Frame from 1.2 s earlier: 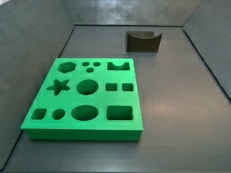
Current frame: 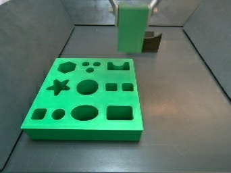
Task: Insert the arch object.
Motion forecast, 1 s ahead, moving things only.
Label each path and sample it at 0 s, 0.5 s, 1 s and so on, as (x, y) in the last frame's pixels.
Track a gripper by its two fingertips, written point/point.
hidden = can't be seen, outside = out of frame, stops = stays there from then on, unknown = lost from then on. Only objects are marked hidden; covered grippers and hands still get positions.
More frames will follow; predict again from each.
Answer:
green arch block: (132, 28) (125, 44) (120, 49)
robot gripper: (117, 25)/(147, 26) (111, 42)/(139, 44) (106, 47)/(134, 49)

